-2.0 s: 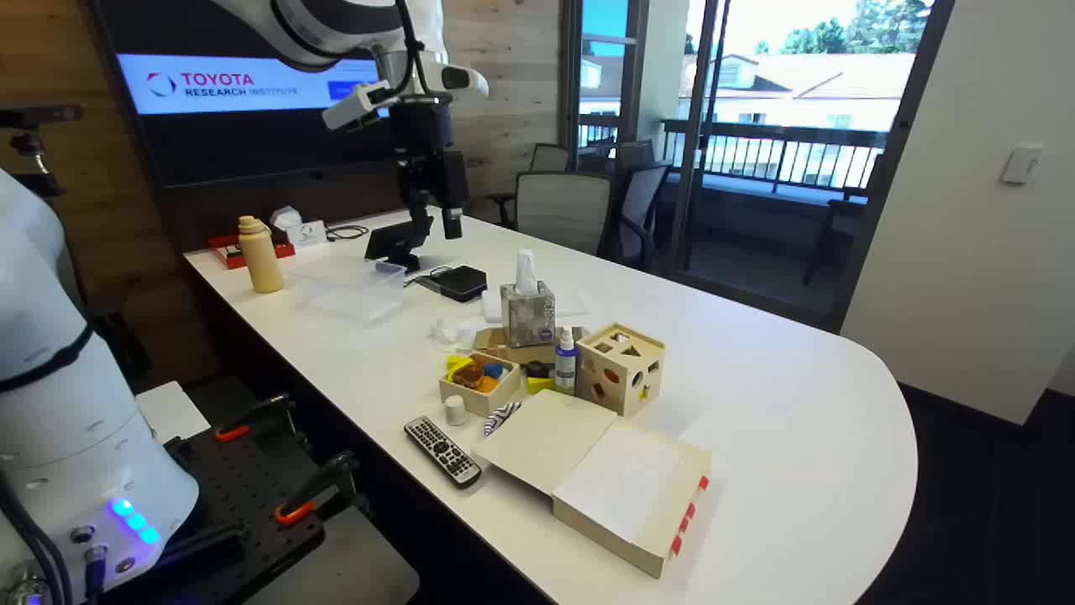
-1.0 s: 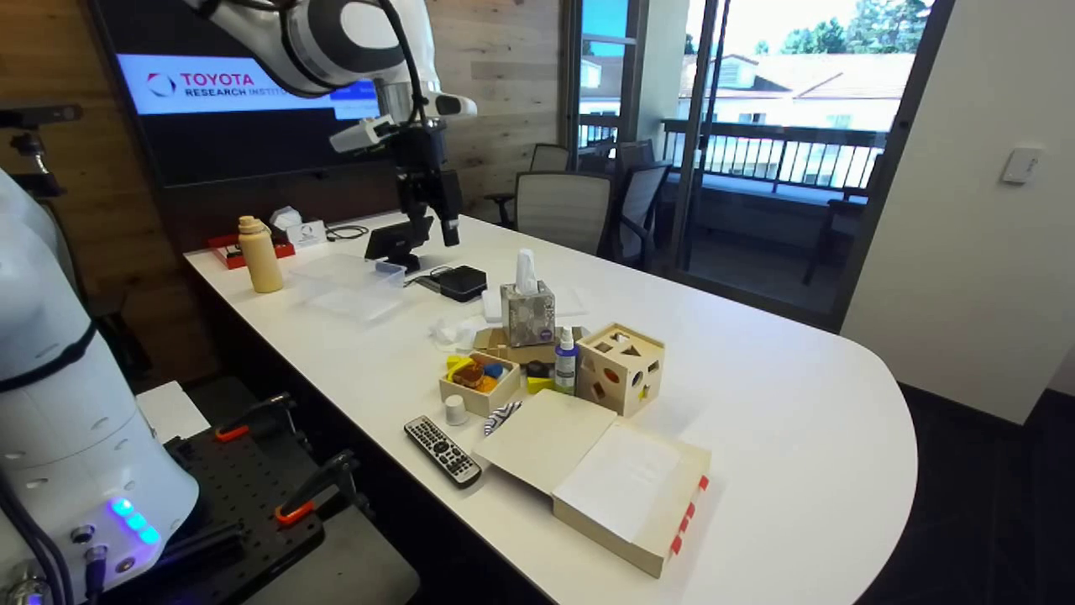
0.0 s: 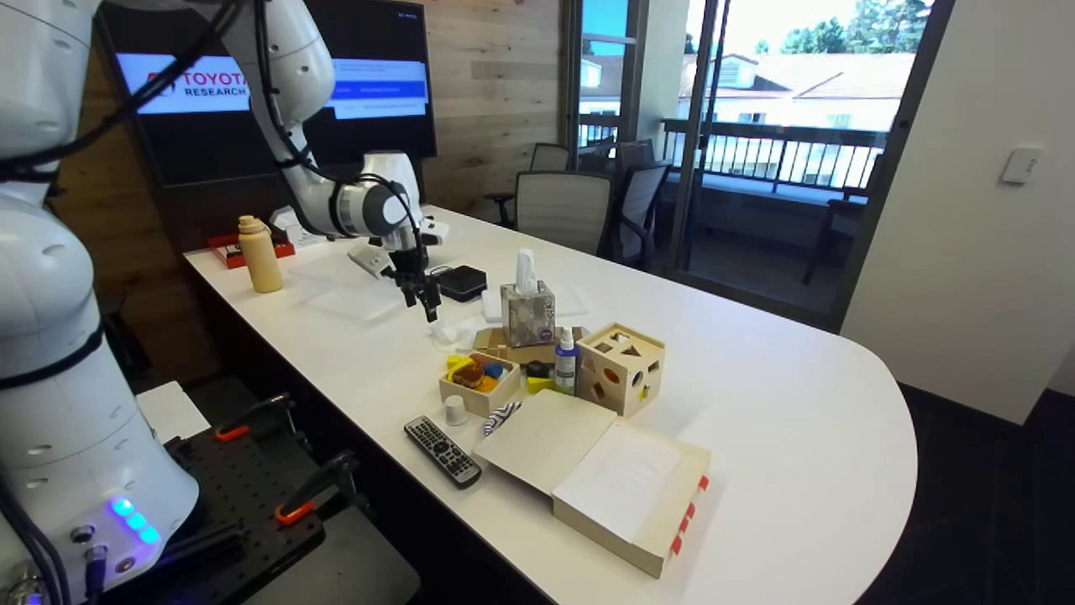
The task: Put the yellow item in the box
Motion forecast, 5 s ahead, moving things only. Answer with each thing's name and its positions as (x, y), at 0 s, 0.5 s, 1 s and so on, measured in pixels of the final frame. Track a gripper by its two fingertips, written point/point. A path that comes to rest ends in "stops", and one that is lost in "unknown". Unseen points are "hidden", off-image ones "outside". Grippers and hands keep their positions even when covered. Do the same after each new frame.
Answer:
yellow block: (455, 363) (455, 363) (455, 363) (455, 363) (455, 363) (454, 362) (458, 357) (484, 324) (536, 285) (570, 283) (593, 304)
gripper: (433, 319)/(413, 305) (444, 338)/(432, 320) (456, 352)/(450, 333) (457, 360)/(453, 340) (458, 368)/(454, 347) (454, 368)/(452, 355) (458, 363)/(456, 355) (485, 323)/(482, 317) (540, 288)/(535, 282) (580, 288)/(572, 284) (602, 312)/(591, 309)

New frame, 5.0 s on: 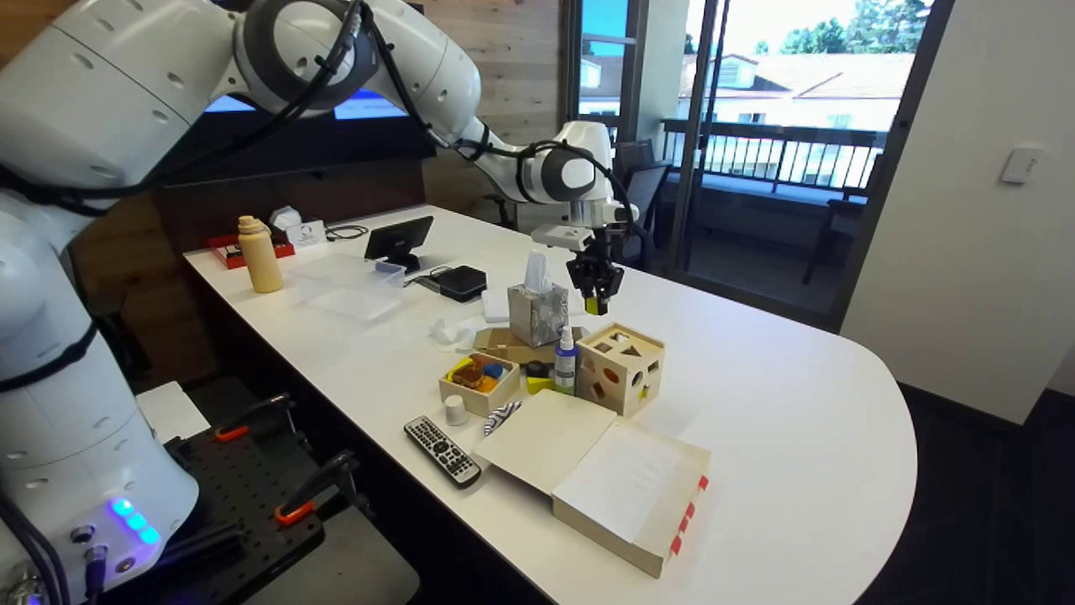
yellow block: (593, 304) (596, 328) (599, 332) (603, 338) stops
gripper: (602, 312)/(591, 309) (606, 336)/(594, 332) (606, 338)/(595, 334) (613, 343)/(601, 339) stops

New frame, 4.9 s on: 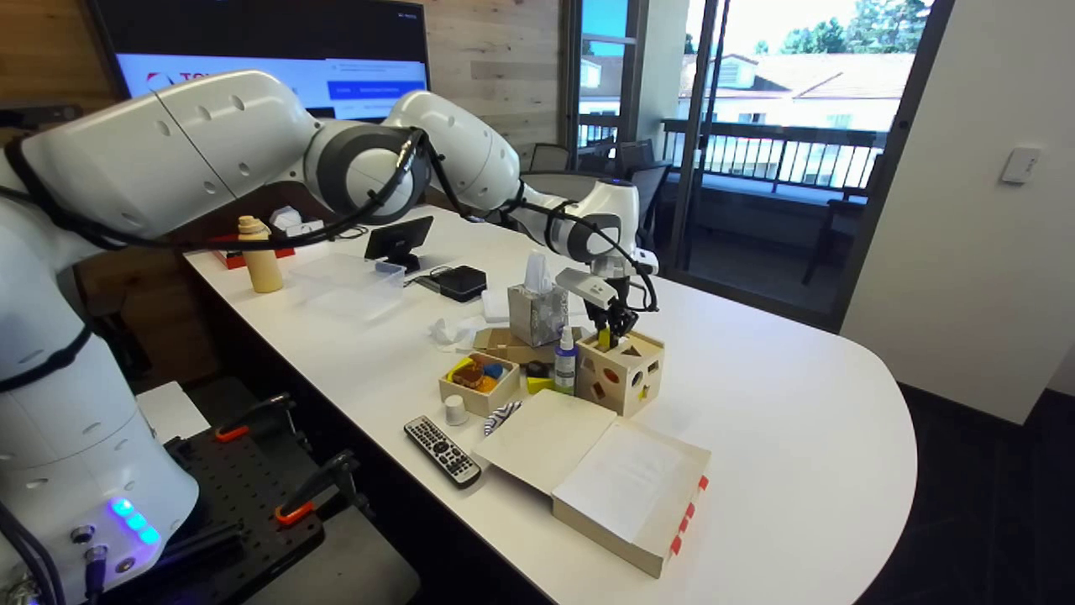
gripper: (614, 345)/(603, 339) (612, 346)/(601, 340) (611, 346)/(600, 340) (611, 346)/(600, 340) (610, 347)/(599, 341) (608, 349)/(597, 343) (609, 354)/(592, 344) (615, 361)/(586, 345) (614, 346)/(585, 331) (612, 300)/(585, 288) (608, 289)/(581, 276)

